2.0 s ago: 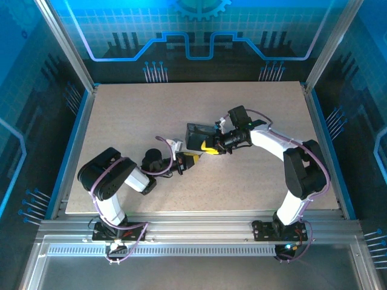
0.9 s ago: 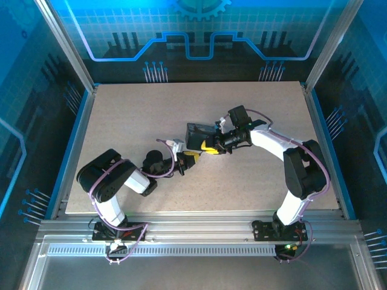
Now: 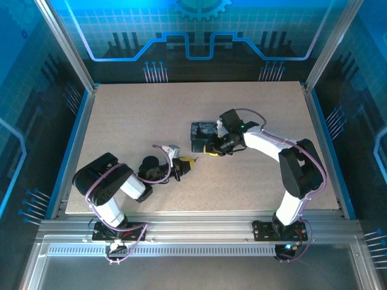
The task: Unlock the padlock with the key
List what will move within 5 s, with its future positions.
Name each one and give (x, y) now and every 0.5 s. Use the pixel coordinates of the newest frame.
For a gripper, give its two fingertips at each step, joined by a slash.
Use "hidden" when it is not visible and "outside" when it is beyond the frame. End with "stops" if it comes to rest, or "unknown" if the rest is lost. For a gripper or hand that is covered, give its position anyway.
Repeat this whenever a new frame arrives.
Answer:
small metal key: (196, 159) (192, 159) (193, 157) (191, 160) (190, 163) (192, 158) (192, 156) (192, 158) (192, 159) (176, 163) (175, 166)
robot's left gripper: (193, 161)/(193, 161) (189, 160)/(189, 160) (189, 156)/(189, 156) (189, 160)/(189, 160) (190, 157)/(190, 159) (191, 155)/(191, 157) (191, 155)/(191, 157) (191, 156)/(191, 156) (188, 160)/(188, 160) (173, 163)/(173, 163) (172, 167)/(172, 167)
robot's right gripper: (206, 152)/(209, 153) (207, 157)/(216, 158) (199, 151)/(204, 148) (192, 158)/(193, 157) (193, 157)/(193, 157) (194, 154)/(194, 154) (194, 153)/(194, 153) (194, 153)/(194, 153) (202, 150)/(210, 147) (216, 162)/(223, 161) (211, 157)/(219, 157)

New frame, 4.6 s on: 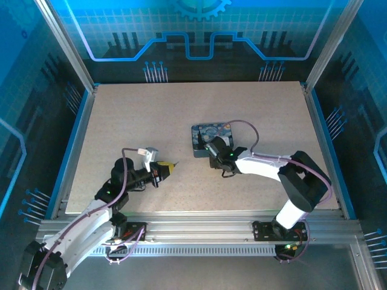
dark blue patterned tin box: (212, 140) (212, 139) (212, 137) (207, 136) (205, 136) (203, 135) (202, 135) stops
small metal key: (175, 164) (175, 166) (175, 167) (183, 166) (192, 158) (194, 153) (192, 149) stops
robot's left gripper: (172, 165)/(172, 165) (172, 168)/(172, 168) (172, 168)/(172, 168) (181, 169)/(181, 169) (190, 160)/(190, 160) (190, 149)/(190, 149) stops
robot's right gripper: (215, 159)/(223, 159) (211, 157)/(219, 157) (210, 154)/(213, 154) (204, 151)/(206, 151) (200, 148)/(202, 148) (197, 145)/(199, 146) stops

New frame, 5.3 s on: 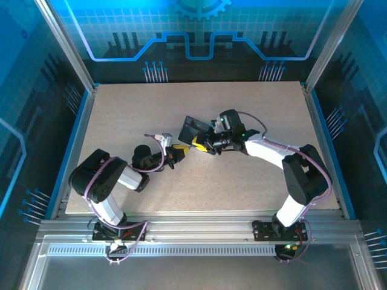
dark blue patterned tin box: (200, 135) (201, 135) (202, 135) (205, 137) (207, 139) (207, 139) (207, 139) (206, 139) stops
small metal key: (190, 147) (193, 147) (195, 149) (197, 153) (199, 157) (198, 158) (198, 157) (198, 157) (198, 159) (197, 162) (198, 163)
small padlock: (193, 145) (195, 146) (197, 148) (199, 151) (201, 155) (200, 157) (199, 155) (199, 155) (198, 156) hidden hidden
robot's left gripper: (188, 148)/(188, 148) (190, 149)/(190, 149) (194, 150)/(194, 150) (196, 153)/(196, 153) (197, 158)/(197, 158) (196, 160)/(196, 160) (197, 160)/(197, 160) (196, 160)/(196, 160) (196, 161)/(196, 161) (196, 166)/(196, 166) (196, 167)/(199, 169)
robot's right gripper: (194, 144)/(196, 145) (195, 144)/(196, 146) (197, 147)/(198, 148) (199, 148)/(201, 150) (198, 151)/(206, 156) (199, 153)/(206, 159) (195, 149)/(201, 154) (194, 150)/(200, 156) (198, 155)/(199, 155) (199, 159)/(200, 160) (200, 161)/(201, 161)

